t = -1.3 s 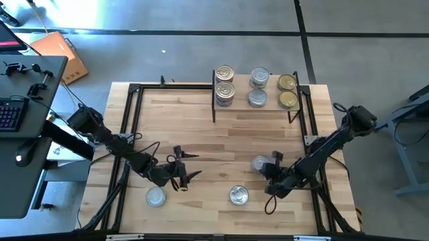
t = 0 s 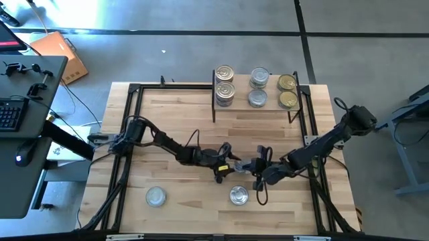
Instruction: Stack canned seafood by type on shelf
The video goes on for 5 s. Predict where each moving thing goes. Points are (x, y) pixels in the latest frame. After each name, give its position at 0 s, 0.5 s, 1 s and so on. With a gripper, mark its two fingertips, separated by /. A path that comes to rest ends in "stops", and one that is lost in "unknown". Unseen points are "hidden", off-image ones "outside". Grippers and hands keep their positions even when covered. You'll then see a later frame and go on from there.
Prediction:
robot's left gripper: (241, 160)/(239, 169) (240, 165)/(239, 170) (240, 164)/(239, 169) (240, 162)/(238, 169) (224, 155)/(224, 163) (225, 161)/(226, 169) (226, 162)/(226, 169) stops
robot's right gripper: (242, 167)/(242, 167) (242, 173)/(242, 168) (242, 175)/(242, 162) (241, 171)/(241, 165) (251, 150)/(253, 145) (276, 99)/(278, 94) (284, 81)/(287, 76) (287, 83)/(289, 78) (284, 86)/(288, 76) (284, 89)/(288, 78) (268, 111)/(274, 101)

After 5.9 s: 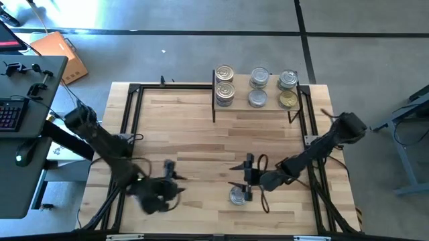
gray metal can: hidden (156, 197) (168, 191) (180, 185) (192, 179) (199, 172) (200, 166) (210, 170) stops
robot's left gripper: (189, 179)/(187, 187) (159, 198)/(159, 207) (178, 186)/(178, 189) (197, 179)/(197, 181) (182, 188)/(182, 189) (191, 172)/(191, 172) (189, 175)/(189, 175) (188, 175)/(188, 175) (195, 180)/(195, 181) (205, 173)/(204, 182) (209, 169)/(209, 178)
robot's right gripper: (229, 182)/(230, 170) (214, 183)/(215, 171) (212, 183)/(213, 171) (212, 184)/(212, 172) (205, 190)/(200, 176) (202, 180)/(199, 173) (203, 173)/(202, 173) (211, 178)/(211, 178) stops

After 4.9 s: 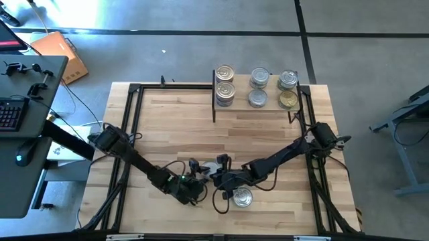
gray metal can: (210, 169) (209, 170) (212, 176) (216, 179) (233, 161) (257, 130) (258, 116) (259, 103) (260, 95) (259, 94) hidden
robot's left gripper: (209, 169)/(209, 178) (209, 171)/(209, 176) (213, 179)/(212, 185) (217, 178)/(217, 184) (214, 172)/(214, 180) stops
robot's right gripper: (210, 176)/(210, 176) (208, 176)/(208, 175) (224, 183)/(220, 171) (222, 186)/(220, 174) (231, 177)/(231, 171) (258, 122)/(261, 116) (257, 100)/(258, 95) (258, 107)/(261, 97) (261, 103)/(265, 92) (268, 107)/(272, 96) (259, 118)/(261, 111)

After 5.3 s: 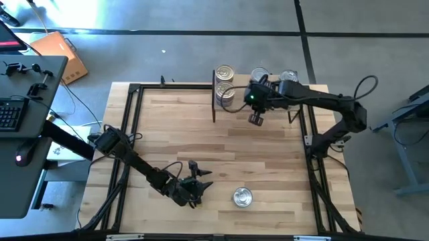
shiny silver can: (243, 197) (243, 197) (243, 197) (243, 197) (243, 197) (243, 197) (240, 194) (226, 179) (217, 169) (217, 170) (218, 175)
robot's left gripper: (212, 172)/(213, 182) (212, 173)/(213, 182) (212, 173)/(213, 182) (212, 173)/(213, 182) (212, 173)/(213, 182) (213, 173)/(214, 183) (218, 177)/(218, 187) (219, 184)/(217, 194) (220, 172)/(218, 183) (216, 176)/(215, 178) (217, 183)/(217, 183)
robot's right gripper: (254, 105)/(254, 105) (256, 100)/(256, 100) (259, 93)/(259, 93) (261, 99)/(261, 99) (255, 91)/(255, 91) (240, 147)/(240, 147) (243, 201)/(243, 201) (217, 181)/(217, 181) (229, 184)/(229, 184) (230, 188)/(230, 183) (230, 193)/(228, 183)

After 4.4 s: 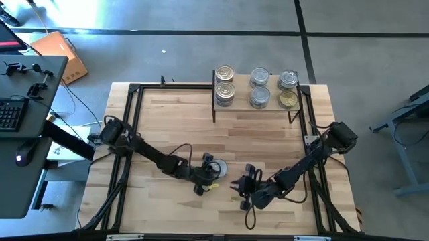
shiny silver can: (217, 169) (218, 175) (220, 173) (221, 170) (223, 171) (227, 169) (234, 166) (242, 162) (265, 132) (282, 104) (287, 102)
robot's left gripper: (217, 173)/(215, 178) (217, 184)/(217, 184) (218, 182)/(218, 182) (220, 176)/(220, 176) (221, 177)/(221, 177) (221, 177)/(221, 177) (221, 178)/(221, 179) (209, 176)/(209, 177) (209, 183)/(209, 184) stops
robot's right gripper: (230, 187)/(231, 184) (230, 193)/(228, 182) (226, 189)/(224, 179) (223, 184)/(220, 175) (222, 175)/(221, 168) (220, 180)/(219, 173) (222, 175)/(222, 170) (235, 174)/(237, 170) (262, 140)/(266, 134) (279, 107)/(282, 102) (282, 106)/(284, 101)

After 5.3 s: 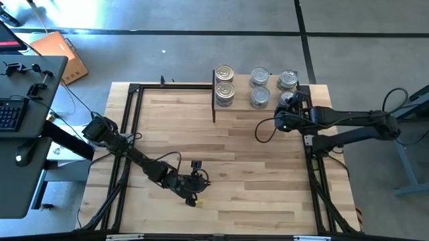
robot's left gripper: (211, 183)/(211, 184) (211, 183)/(211, 184) (211, 183)/(210, 184) (211, 183)/(210, 184) (212, 183)/(212, 185) (215, 186)/(215, 187) (194, 159)/(194, 160) (176, 143)/(176, 144) (172, 141)/(172, 142) (167, 135)/(167, 135) (170, 140)/(170, 140)
robot's right gripper: (283, 107)/(286, 99) (283, 105)/(289, 95) (285, 106)/(291, 95) (280, 107)/(289, 94) (259, 139)/(264, 126) (250, 171)/(250, 157) (267, 159)/(264, 145) (284, 151)/(280, 138) (279, 153)/(277, 147) (276, 160)/(275, 160) (276, 160)/(276, 160)

